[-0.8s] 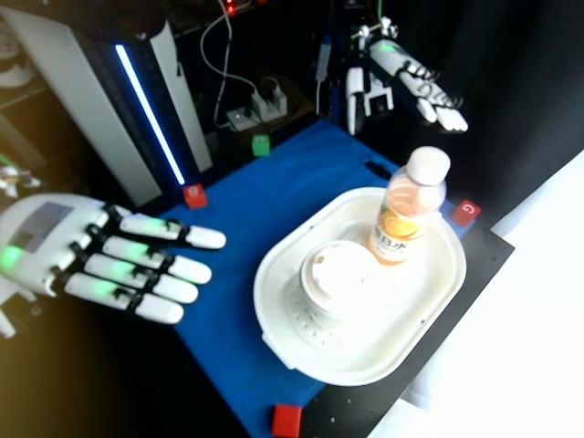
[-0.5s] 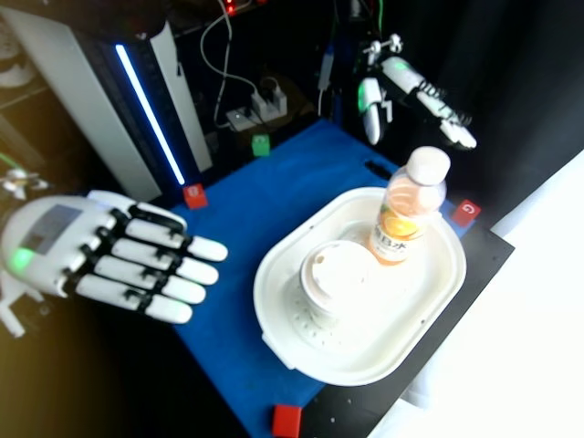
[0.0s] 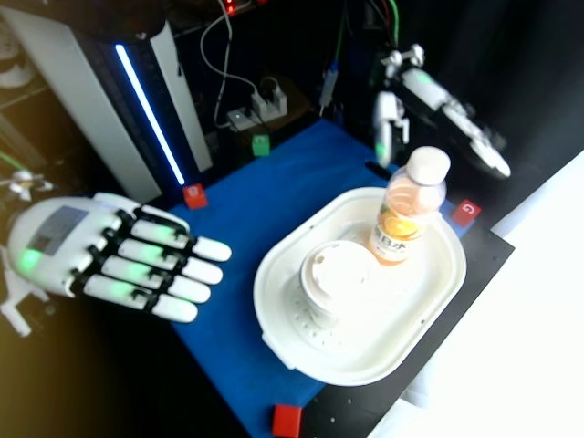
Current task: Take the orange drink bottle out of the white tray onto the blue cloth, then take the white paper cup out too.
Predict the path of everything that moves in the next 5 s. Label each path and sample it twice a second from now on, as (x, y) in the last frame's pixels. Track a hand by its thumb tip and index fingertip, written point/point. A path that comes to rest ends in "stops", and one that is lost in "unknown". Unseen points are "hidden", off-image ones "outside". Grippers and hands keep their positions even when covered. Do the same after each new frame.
orange drink bottle: (408, 209) (408, 209) (402, 213) (395, 186) (369, 139) (344, 128) (342, 141) (347, 148) stops
left robot hand: (186, 228)/(227, 253) (188, 231)/(231, 253) (184, 235)/(229, 255) (186, 235)/(232, 254) (187, 233)/(233, 254) (188, 233)/(233, 254) (189, 232)/(233, 254) (191, 230)/(234, 252) (275, 229)/(325, 236) (334, 241)/(392, 247) (337, 245)/(392, 255)
right robot hand: (383, 163)/(506, 173) (374, 186)/(503, 211) (362, 214)/(464, 246) (352, 194)/(445, 210) (328, 152)/(416, 154) (308, 138)/(388, 146) (304, 131)/(392, 153) (305, 111)/(414, 143) (332, 97)/(444, 103) (341, 92)/(454, 91) (343, 92)/(453, 93)

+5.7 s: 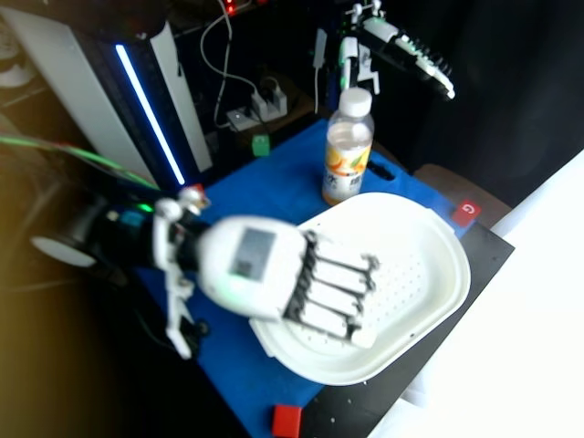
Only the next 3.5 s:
white paper cup with lid: (321, 282) (284, 168) (245, 194) (241, 202) stops
left robot hand: (328, 245)/(376, 262) (297, 123)/(339, 119) (251, 160)/(284, 157) (249, 164)/(287, 162) (233, 144)/(275, 136) (204, 136)/(255, 125) (174, 136)/(229, 123) (146, 114)/(199, 89)
right robot hand: (345, 93)/(452, 96) (345, 94)/(449, 97) (349, 92)/(457, 88) (352, 91)/(455, 89) (354, 91)/(454, 89) (353, 90)/(455, 88) (353, 82)/(465, 73) (352, 73)/(474, 58)

